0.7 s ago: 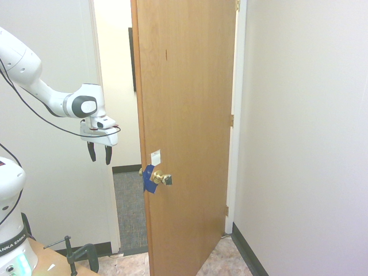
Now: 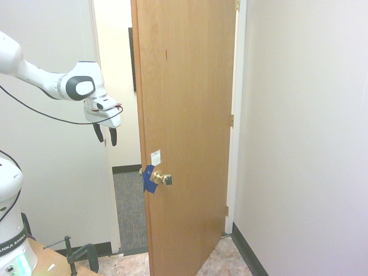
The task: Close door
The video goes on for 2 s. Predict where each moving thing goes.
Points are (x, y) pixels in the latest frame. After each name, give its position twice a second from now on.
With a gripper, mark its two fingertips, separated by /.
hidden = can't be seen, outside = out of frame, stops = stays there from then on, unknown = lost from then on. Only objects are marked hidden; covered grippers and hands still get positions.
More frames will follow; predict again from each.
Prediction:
robot gripper: (102, 141)/(114, 145) (112, 135)/(122, 140) (121, 128)/(131, 135) (138, 123)/(145, 132) (151, 131)/(158, 140)

